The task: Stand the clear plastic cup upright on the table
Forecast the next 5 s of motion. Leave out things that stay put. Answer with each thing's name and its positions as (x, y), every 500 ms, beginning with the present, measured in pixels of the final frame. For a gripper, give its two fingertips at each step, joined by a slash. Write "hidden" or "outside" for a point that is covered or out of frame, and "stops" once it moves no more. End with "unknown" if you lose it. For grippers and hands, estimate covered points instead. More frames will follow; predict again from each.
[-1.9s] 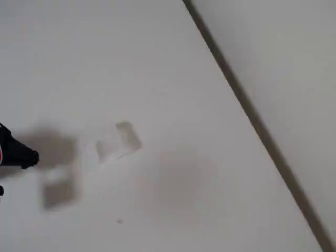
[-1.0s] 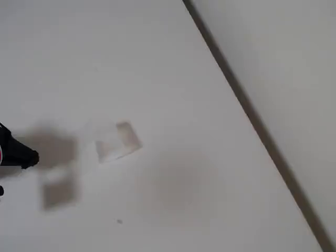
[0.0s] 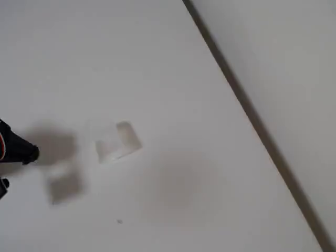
clear plastic cup: (109, 140) (109, 140) (109, 140) (109, 136) (107, 127) (105, 117) (103, 116) (102, 129) (101, 139) stops
black robot gripper: (38, 151)/(37, 155) (73, 142)/(64, 145) (107, 133)/(91, 135) (125, 128)/(107, 124) (120, 130)/(106, 112) (115, 132)/(105, 100) (112, 139)/(100, 96) (115, 156)/(91, 103) (108, 167)/(78, 115) (66, 161)/(52, 140) (32, 159)/(31, 162)

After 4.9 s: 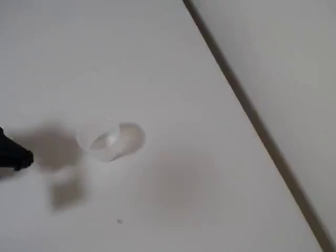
black robot gripper: (33, 156)/(32, 160) (31, 168)/(29, 171) stops

